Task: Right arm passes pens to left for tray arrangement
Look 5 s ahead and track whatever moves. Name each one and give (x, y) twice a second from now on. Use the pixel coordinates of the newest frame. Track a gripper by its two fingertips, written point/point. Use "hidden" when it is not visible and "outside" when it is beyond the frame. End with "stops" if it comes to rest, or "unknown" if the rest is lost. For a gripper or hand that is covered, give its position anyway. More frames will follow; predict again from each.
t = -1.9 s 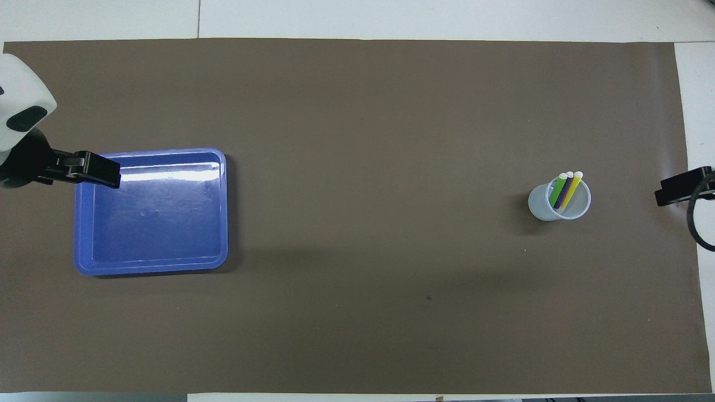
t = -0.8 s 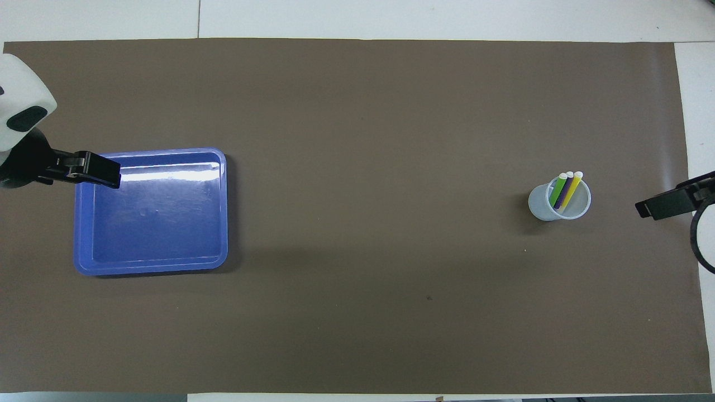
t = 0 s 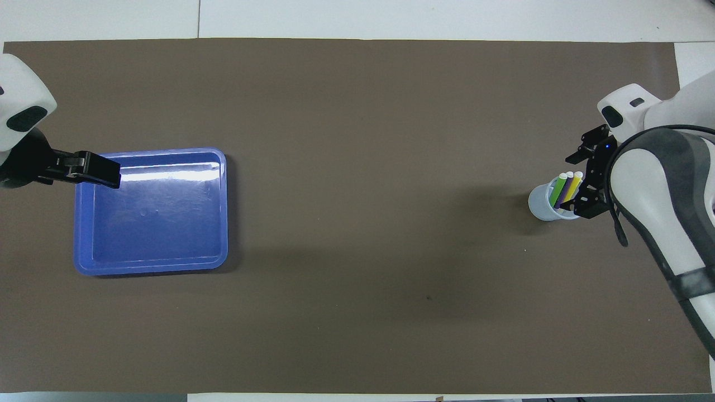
green pen: (556, 193) (556, 193) (556, 193) (556, 193) (556, 198) (564, 199) (580, 198) (527, 200) (460, 198) (395, 193) (346, 197)
robot's left gripper: (112, 180)/(50, 177) (112, 180)/(50, 177) (112, 180)/(50, 177) (112, 180)/(50, 177) (112, 180)/(50, 177) (108, 188)/(45, 186) (93, 195)/(30, 197) (138, 183)/(86, 214) (192, 149)/(167, 206) (271, 147)/(271, 207) (296, 146)/(302, 201)
robot's right gripper: (570, 162)/(565, 205) (562, 154)/(567, 198) (555, 166)/(562, 206) (559, 174)/(564, 206) (558, 180)/(562, 205) (560, 188)/(562, 198) (585, 187)/(585, 197) (562, 178)/(555, 186) (461, 188)/(451, 190) (384, 194)/(373, 190) (362, 196)/(351, 192)

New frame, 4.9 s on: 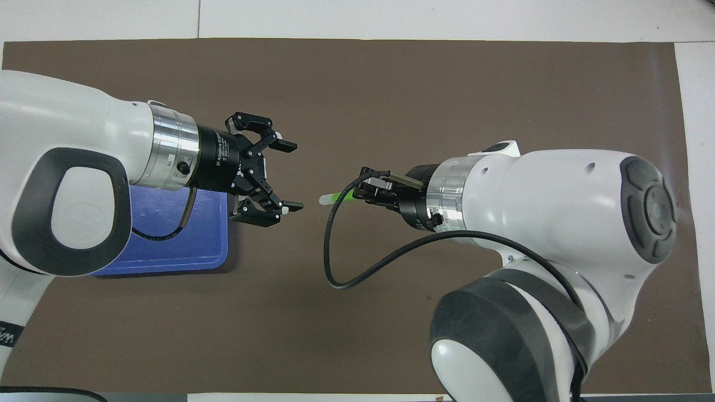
green pen: (349, 195) (330, 206) (318, 214) (317, 217) (317, 217) (317, 217) (316, 217) (312, 215) (283, 205) (218, 207) (173, 212)
robot's left gripper: (292, 147)/(297, 202) (318, 156)/(318, 212) (325, 180)/(319, 232) (324, 193)/(316, 242) (320, 201)/(314, 245) (321, 209)/(317, 237) (319, 213)/(317, 223) (312, 207)/(311, 218) (293, 200)/(292, 211) (229, 193)/(225, 201) (167, 200)/(159, 203)
robot's right gripper: (365, 196)/(355, 191) (340, 213)/(329, 208) (336, 220)/(325, 216) (336, 220)/(325, 216) (337, 220)/(326, 216) (337, 219)/(326, 215) (336, 221)/(325, 217) (345, 221)/(320, 211) (444, 246)/(393, 233) (536, 220)/(491, 243) (580, 198)/(554, 243)

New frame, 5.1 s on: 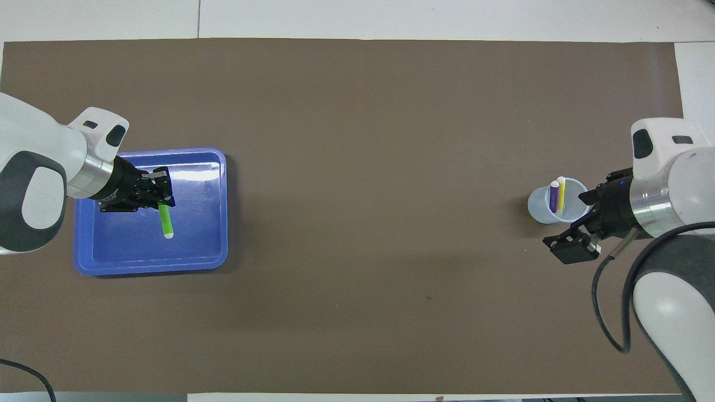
green pen: (164, 213) (174, 213) (179, 215) (185, 216) stops
robot's left gripper: (170, 201)/(162, 202) (181, 204)/(173, 205) (186, 207)/(178, 208) (195, 206)/(166, 209) (198, 204)/(159, 208) (182, 185)/(138, 196) (199, 178)/(153, 208) (214, 180)/(170, 215) (218, 180)/(175, 217) (223, 178)/(183, 219) (223, 176)/(183, 218)
robot's right gripper: (579, 191)/(561, 240) (570, 156)/(580, 204) (535, 144)/(556, 185) (541, 164)/(562, 195) (545, 170)/(565, 200) (547, 172)/(566, 199) (544, 174)/(562, 200) (546, 176)/(562, 199) stops

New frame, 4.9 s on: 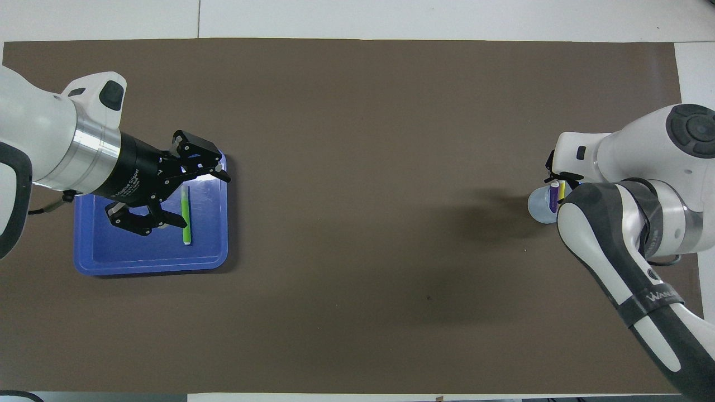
purple pen: (553, 199) (559, 195) (575, 198) (592, 211) (529, 213) (449, 196) (388, 183) (355, 181) stops
yellow pen: (561, 197) (565, 200) (568, 209) (570, 204) (564, 198) (559, 200) hidden hidden hidden hidden hidden
robot's left gripper: (223, 176)/(183, 218) (223, 175)/(184, 218) (222, 172)/(184, 216) (225, 163)/(191, 211) (235, 142)/(218, 202) (251, 127)/(255, 189) (330, 143)/(341, 204) (347, 160)/(352, 219) (341, 155)/(348, 212) (345, 156)/(354, 210) (351, 166)/(358, 203)
robot's right gripper: (549, 180)/(561, 198) (556, 187)/(562, 195) (576, 190)/(581, 198) (609, 200)/(610, 209) (564, 209)/(560, 215) (464, 175)/(457, 176) (400, 166)/(392, 164) (379, 178)/(371, 176) stops

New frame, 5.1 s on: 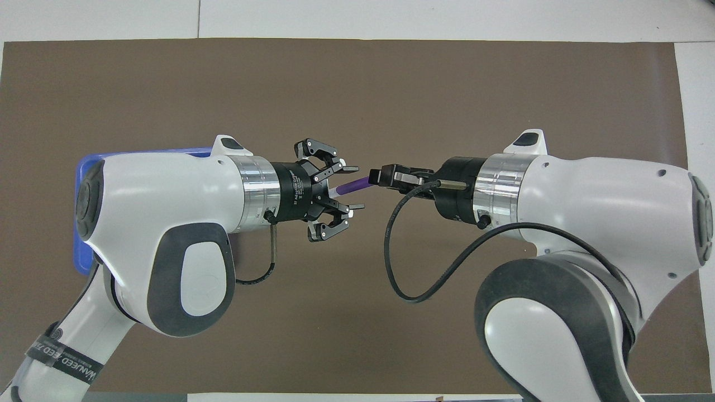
purple pen: (353, 185) (353, 185) (347, 179) (326, 166) (256, 164) (186, 192) (148, 209) (143, 211) (144, 210) (143, 212) (156, 214)
robot's left gripper: (353, 171)/(358, 198) (354, 177)/(356, 187) (350, 172)/(352, 182) (336, 163)/(338, 173) (249, 156)/(249, 165) (186, 180)/(181, 187) (149, 200)/(142, 202) (150, 207)/(142, 207) (151, 205)/(144, 206) (151, 208)/(144, 209) (158, 207)/(142, 209)
robot's right gripper: (380, 180)/(372, 178) (380, 180)/(372, 178) (385, 182)/(367, 177) (444, 214)/(401, 209) (537, 214)/(490, 218) (596, 205)/(548, 209) (599, 169)/(555, 175) (574, 170)/(538, 193) (566, 173)/(547, 200) (564, 178)/(548, 200) (560, 180)/(548, 197)

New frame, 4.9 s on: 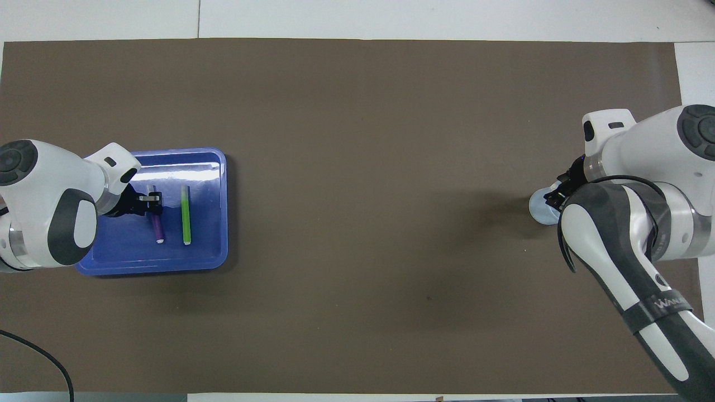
yellow pen: hidden hidden hidden (571, 201) (601, 191) (565, 204) (408, 207) (361, 210) (337, 210) (330, 212) (330, 213)
robot's left gripper: (155, 208)/(144, 209) (166, 204)/(127, 209) (166, 204)/(127, 209) (163, 200)/(124, 205) (151, 190)/(106, 196) (176, 166)/(134, 196) (247, 168)/(219, 221) (283, 156)/(286, 216) (317, 181)/(331, 236) (324, 194)/(340, 246) (333, 208)/(341, 234)
robot's right gripper: (561, 179)/(548, 198) (558, 182)/(547, 196) (556, 184)/(548, 195) (558, 187)/(553, 193) (605, 165)/(598, 172) (527, 185)/(518, 187) (436, 183)/(426, 180) (385, 189)/(376, 183) (358, 197)/(349, 191) stops

